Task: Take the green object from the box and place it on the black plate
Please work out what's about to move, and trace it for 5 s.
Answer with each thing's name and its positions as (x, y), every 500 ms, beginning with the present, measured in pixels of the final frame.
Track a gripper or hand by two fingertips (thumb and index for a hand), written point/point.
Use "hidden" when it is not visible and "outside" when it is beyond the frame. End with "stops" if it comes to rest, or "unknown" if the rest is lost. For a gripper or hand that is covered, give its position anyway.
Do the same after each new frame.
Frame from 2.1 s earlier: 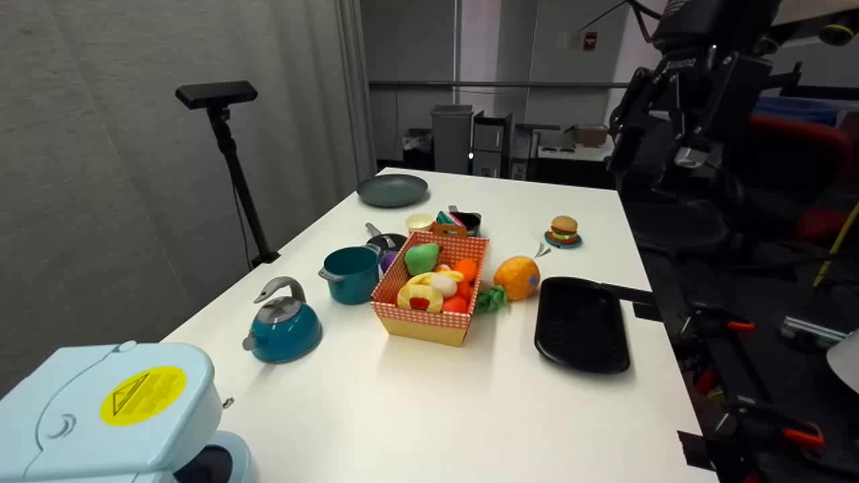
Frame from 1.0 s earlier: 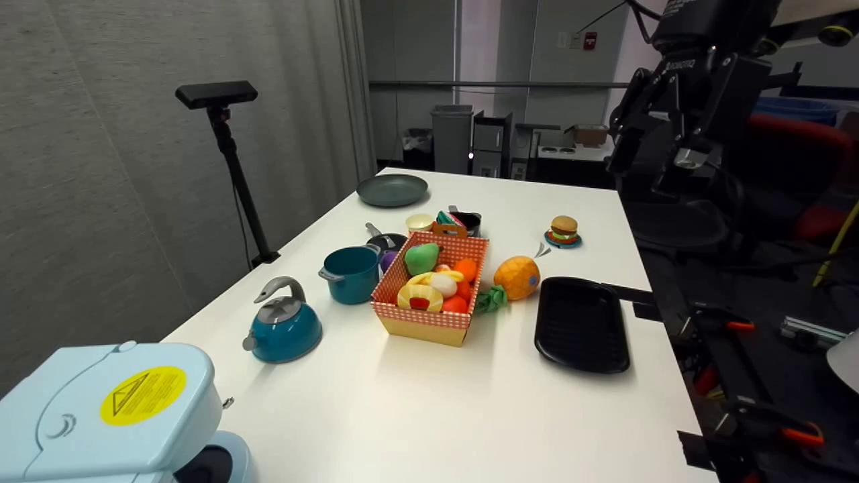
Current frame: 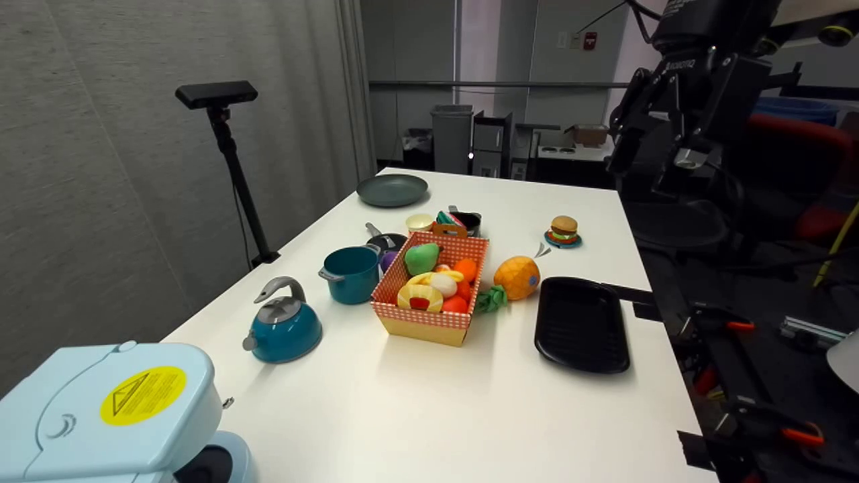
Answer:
robot gripper: (616, 182)/(662, 193) (616, 183)/(662, 195) (616, 185)/(662, 198) (627, 201)/(684, 220) (629, 215)/(681, 244) (615, 225)/(646, 259) (577, 228)/(592, 262) (537, 223)/(544, 254) (501, 222)/(502, 250) (474, 224)/(473, 252) (453, 229)/(449, 257)
human hand: outside outside outside outside outside outside (851, 178)/(827, 196) (821, 173)/(793, 193) (798, 165)/(773, 185) (779, 160)/(755, 180) (758, 160)/(735, 180)

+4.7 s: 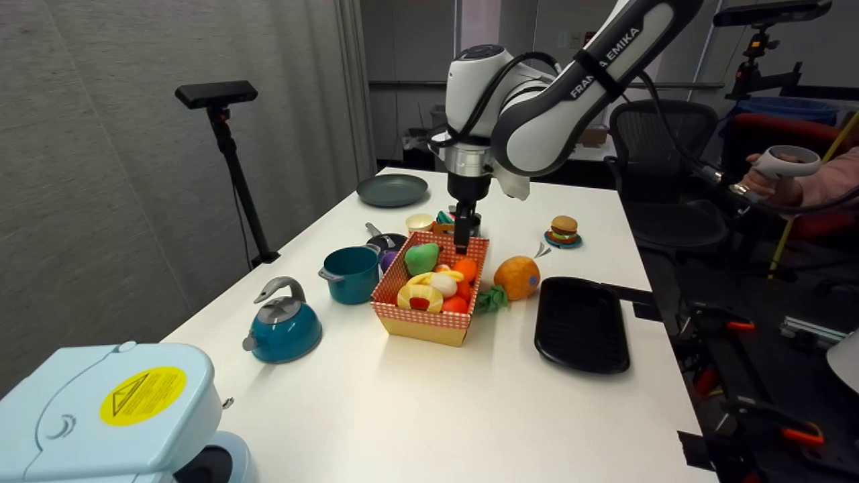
green plush pear: (421, 259) (421, 259) (422, 259) (422, 259) (423, 259) (430, 236) (462, 226) (518, 234) (576, 244) (612, 256) (592, 298)
robot gripper: (463, 225)/(460, 254) (445, 233)/(439, 260) (432, 240)/(425, 265) (427, 248)/(421, 266) (423, 255)/(416, 267) (430, 233)/(424, 245) (461, 223)/(457, 236) (517, 231)/(515, 243) (575, 241)/(577, 255) (609, 255)/(615, 270) (615, 248)/(629, 282)
human hand: (769, 158)/(745, 178) (748, 162)/(726, 182) (746, 162)/(724, 182) (774, 157)/(749, 179) (801, 153)/(774, 176) (842, 141)/(824, 168) outside outside outside outside outside

